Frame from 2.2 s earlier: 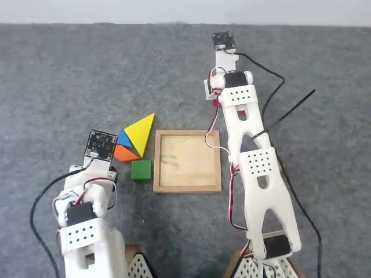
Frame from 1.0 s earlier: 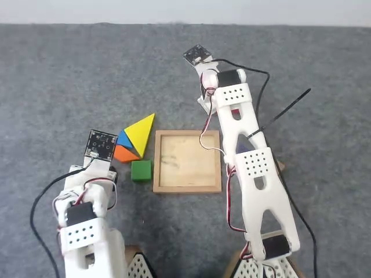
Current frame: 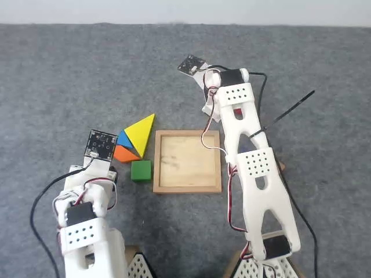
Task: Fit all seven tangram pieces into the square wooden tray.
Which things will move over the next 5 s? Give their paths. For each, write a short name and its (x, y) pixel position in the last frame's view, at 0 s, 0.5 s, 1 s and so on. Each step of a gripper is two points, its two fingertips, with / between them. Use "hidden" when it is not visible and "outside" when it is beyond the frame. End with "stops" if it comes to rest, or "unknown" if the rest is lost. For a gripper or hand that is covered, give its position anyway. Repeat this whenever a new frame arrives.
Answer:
large red triangle: (232, 106) (234, 108) (236, 109) (238, 110) (239, 109) (240, 109) (238, 110) (233, 111) (230, 111) stops
right gripper: (221, 115)/(234, 101) (223, 114)/(236, 101) (225, 114)/(238, 101) (226, 113)/(240, 100) (227, 110)/(241, 98) (227, 112)/(242, 101) (225, 115)/(240, 104) (225, 114)/(238, 105) (223, 114)/(237, 106) (218, 113)/(233, 106) (213, 112)/(229, 105)

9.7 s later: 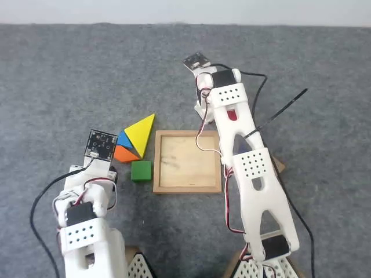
large red triangle: (231, 112) (229, 112) (227, 112) (225, 111) (221, 110) (242, 119) (281, 134) (288, 145) stops
right gripper: (216, 116)/(231, 107) (217, 116)/(231, 106) (218, 115)/(232, 106) (217, 112)/(231, 105) (214, 106)/(230, 101) (231, 110)/(245, 103) (261, 121)/(272, 108) (268, 122)/(277, 108) (298, 140)/(299, 123) (304, 150)/(298, 132) (298, 152)/(291, 134)

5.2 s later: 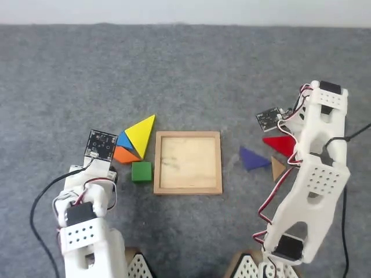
large red triangle: (288, 145) (286, 138) (286, 137) (286, 137) (287, 133) (288, 130) (244, 136) (200, 142) (199, 142) (195, 142) (190, 142)
right gripper: (298, 152)/(291, 134) (293, 146)/(288, 129) (293, 146)/(288, 129) (293, 145)/(288, 129) (292, 142)/(288, 125) (292, 138)/(289, 122) (243, 145)/(244, 129) (194, 152)/(199, 137) (191, 153)/(197, 137) (190, 152)/(193, 136) (188, 152)/(190, 136)

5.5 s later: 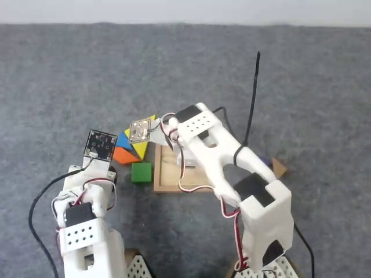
right gripper: (186, 151)/(186, 135) (186, 151)/(186, 135) (185, 152)/(187, 135) (187, 151)/(191, 134) (205, 147)/(212, 132) (224, 154)/(233, 144) (232, 146)/(238, 141) (233, 144)/(239, 139) (233, 143)/(239, 139) (232, 144)/(238, 139) (230, 146)/(237, 141)

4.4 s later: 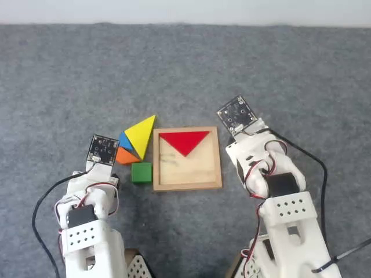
large yellow triangle: (141, 136) (141, 136) (141, 136) (141, 136) (141, 136) (141, 136) (141, 136) (139, 137) (141, 143) (142, 145) (143, 147)
small blue triangle: (123, 141) (123, 141) (123, 141) (123, 141) (123, 141) (123, 141) (123, 142) (122, 145) (123, 148) stops
orange parallelogram: (123, 156) (123, 156) (123, 156) (123, 156) (123, 156) (123, 156) (123, 156) (122, 159) (122, 162) stops
green square: (141, 173) (141, 173) (141, 173) (141, 173) (141, 173) (141, 173) (141, 173) (142, 174) (143, 178) (144, 181) (144, 182)
left gripper: (110, 176)/(117, 178) (110, 176)/(117, 178) (110, 176)/(117, 178) (106, 166)/(113, 168) (102, 156)/(109, 158) (122, 137)/(138, 143) (129, 130)/(150, 140) (125, 135)/(147, 145) (128, 141)/(151, 152) (128, 140)/(150, 151) (128, 140)/(145, 150)

